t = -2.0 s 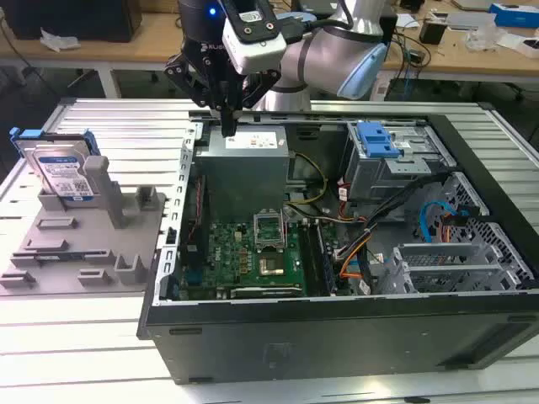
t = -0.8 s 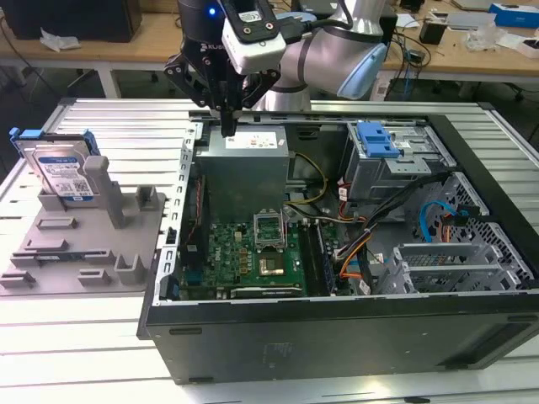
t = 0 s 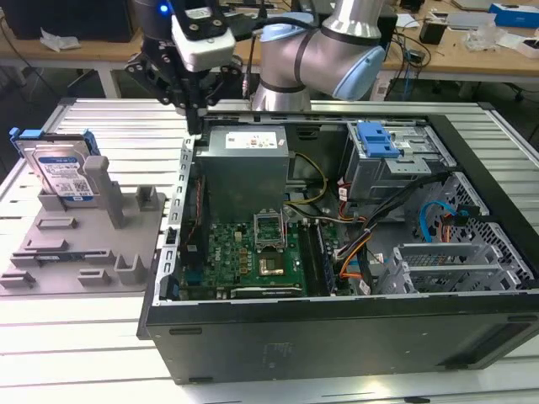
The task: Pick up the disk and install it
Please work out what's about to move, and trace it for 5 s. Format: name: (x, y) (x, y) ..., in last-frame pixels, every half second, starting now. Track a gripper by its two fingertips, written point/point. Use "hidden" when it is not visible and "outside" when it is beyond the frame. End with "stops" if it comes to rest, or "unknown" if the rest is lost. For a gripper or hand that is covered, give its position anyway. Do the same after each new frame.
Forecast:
gripper: (196, 130)/(196, 130) (176, 128)/(175, 128) (159, 125)/(158, 125) (146, 123)/(146, 123) (127, 119)/(127, 119) (107, 116)/(106, 116) (89, 113)/(88, 113) (70, 109)/(69, 109) (61, 105)/(60, 105) stops

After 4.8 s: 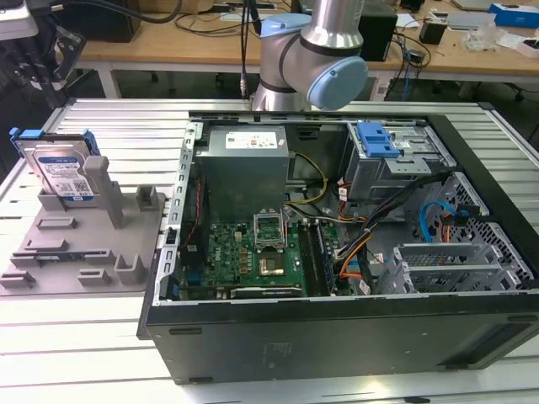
gripper: (60, 105)/(60, 105) (60, 105)/(60, 105) (60, 105)/(59, 105) (59, 106)/(59, 106) (58, 106)/(58, 106) (65, 105)/(50, 107) (69, 103)/(44, 108) stops

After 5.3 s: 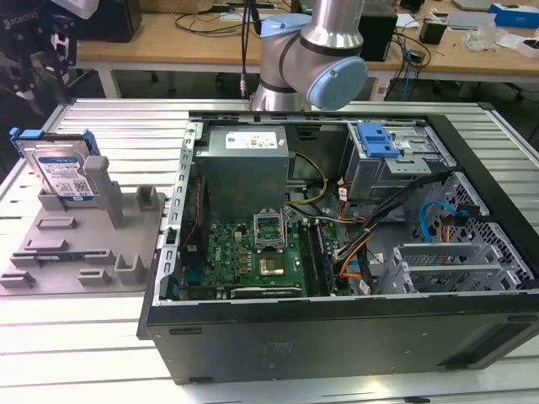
gripper: (63, 102)/(44, 113) (62, 102)/(44, 114) (60, 102)/(45, 114) (59, 103)/(46, 115) (59, 101)/(47, 113) (59, 99)/(48, 111) (59, 100)/(49, 112) (57, 101)/(48, 112) (49, 102)/(39, 114) (44, 104)/(35, 116) (39, 107)/(29, 119)

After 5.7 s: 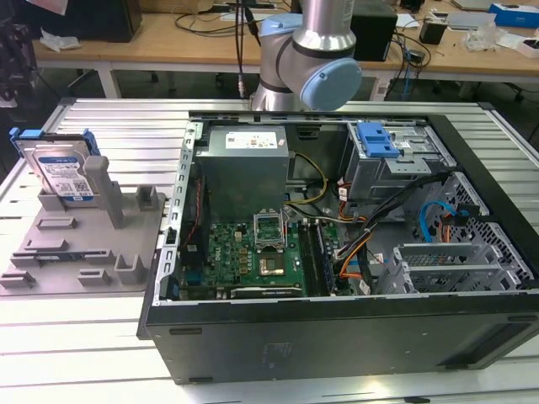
gripper: (33, 110)/(24, 122) (33, 112)/(24, 124) (33, 114)/(24, 126) (34, 116)/(24, 128) (35, 118)/(25, 130) (36, 120)/(26, 132) (37, 122)/(27, 134) (38, 124)/(28, 136) (39, 126)/(30, 138) (41, 128)/(31, 141) (42, 131)/(32, 143)

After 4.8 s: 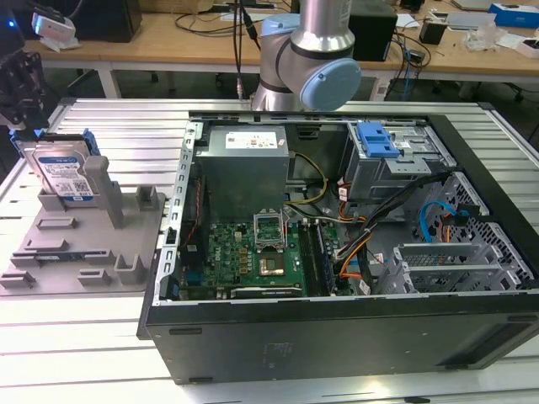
gripper: (41, 130)/(32, 142) (42, 133)/(33, 146) (43, 136)/(33, 148) (43, 137)/(34, 150) (44, 138)/(35, 151) (44, 140)/(35, 152) (45, 141)/(35, 154) (46, 143)/(37, 156) stops

